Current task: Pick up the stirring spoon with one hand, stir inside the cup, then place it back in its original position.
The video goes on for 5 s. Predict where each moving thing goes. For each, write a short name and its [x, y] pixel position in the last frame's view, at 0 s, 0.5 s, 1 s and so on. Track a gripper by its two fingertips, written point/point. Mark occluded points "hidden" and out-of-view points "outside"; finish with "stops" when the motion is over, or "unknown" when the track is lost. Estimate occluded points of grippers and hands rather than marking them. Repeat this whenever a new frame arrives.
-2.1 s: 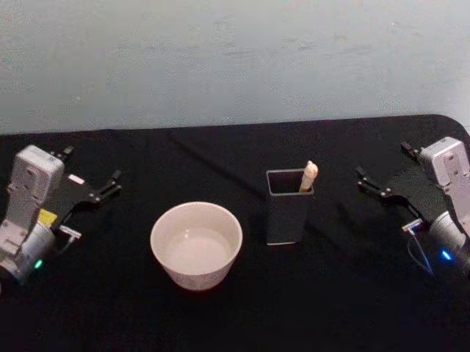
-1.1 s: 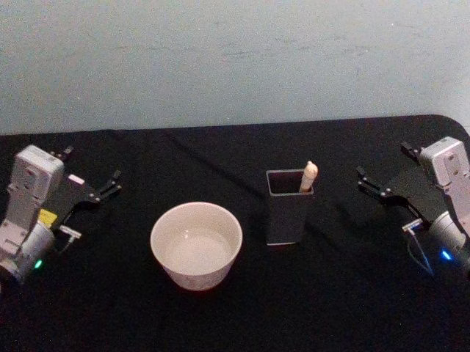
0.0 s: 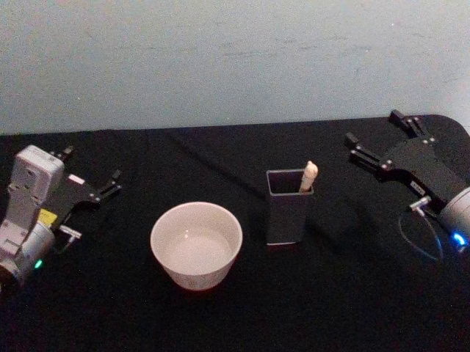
metal spoon with cream handle: [297, 200] [297, 200] [297, 200] [297, 200] [297, 200] [297, 200] [297, 200] [297, 200] [298, 199] [301, 189] [308, 165]
robot's right gripper: [353, 137]/[396, 115] [319, 170]/[359, 141] [298, 183]/[336, 155] [291, 182]/[329, 155] [291, 182]/[328, 157] [291, 182]/[328, 156] [296, 177]/[321, 160] [306, 172]/[314, 166] [306, 172]/[314, 166] [308, 159]/[317, 154] [322, 130]/[330, 125]

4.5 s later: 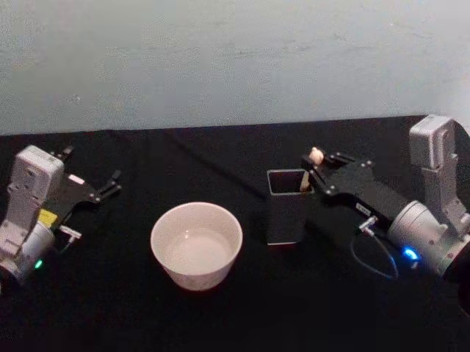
metal spoon with cream handle: [301, 189] [308, 165] [298, 156] [276, 158] [251, 181] [234, 207] [222, 225] [205, 239] [194, 239] [202, 230] [220, 222]
robot's right gripper: [308, 159]/[317, 154] [322, 130]/[330, 125] [328, 108]/[336, 103] [304, 108]/[312, 102] [262, 143]/[270, 137] [239, 177]/[246, 169] [224, 192]/[231, 184] [204, 212]/[210, 203] [184, 208]/[191, 199] [193, 188]/[200, 180] [220, 184]/[227, 176]

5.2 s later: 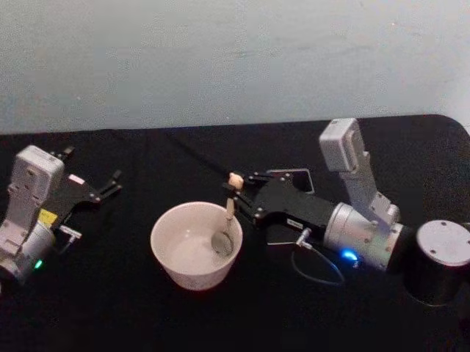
metal spoon with cream handle: [227, 219] [211, 226] [196, 233] [192, 224] [204, 215] [207, 220] [200, 231] [190, 222] [197, 218] [209, 216] [212, 225]
robot's right gripper: [228, 186]/[235, 178] [223, 199]/[230, 190] [198, 207]/[204, 198] [188, 193]/[194, 185] [203, 180]/[210, 172] [221, 185]/[228, 178] [207, 198]/[214, 190] [188, 186]/[194, 178] [195, 179]/[202, 173] [217, 184]/[223, 177] [221, 194]/[227, 187]

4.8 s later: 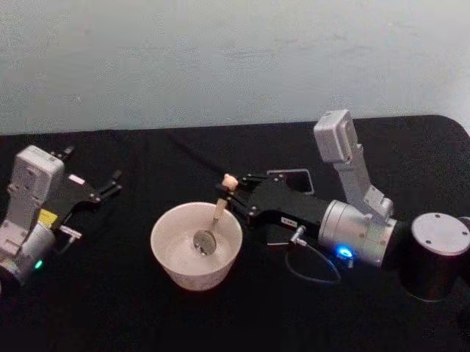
metal spoon with cream handle: [214, 219] [207, 230] [198, 220] [205, 212] [218, 219] [214, 230] [208, 218] [216, 194] [229, 176] [246, 163] [259, 152]
robot's right gripper: [222, 187]/[229, 180] [215, 201]/[221, 193] [199, 191]/[206, 183] [208, 178]/[215, 171] [226, 181]/[233, 174] [220, 205]/[226, 197] [214, 183]/[221, 175] [223, 160]/[230, 153] [240, 141]/[248, 135] [260, 128]/[267, 122] [273, 118]/[281, 113]

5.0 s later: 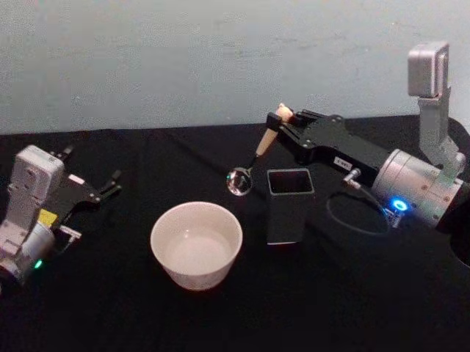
metal spoon with cream handle: [259, 152] [274, 137] [289, 134] [306, 134] [315, 142] [311, 156] [299, 179] [294, 197] stops
robot's right gripper: [273, 118]/[281, 113] [291, 103]/[299, 98] [308, 99]/[316, 94] [329, 98]/[337, 93] [340, 104]/[348, 100] [331, 123]/[339, 118] [312, 148]/[319, 143] [302, 167]/[309, 162] stops

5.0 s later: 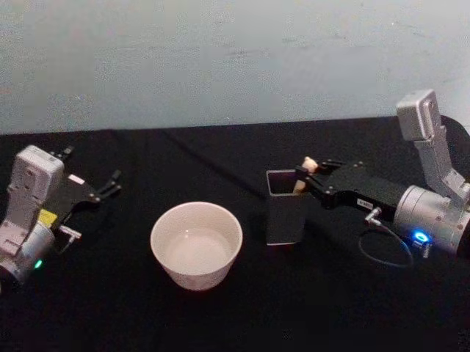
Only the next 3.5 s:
robot's right gripper: [302, 170]/[309, 164] [294, 174]/[313, 159] [289, 179]/[321, 154] [309, 135]/[347, 116] [355, 123]/[404, 110] [359, 178]/[405, 164] stops

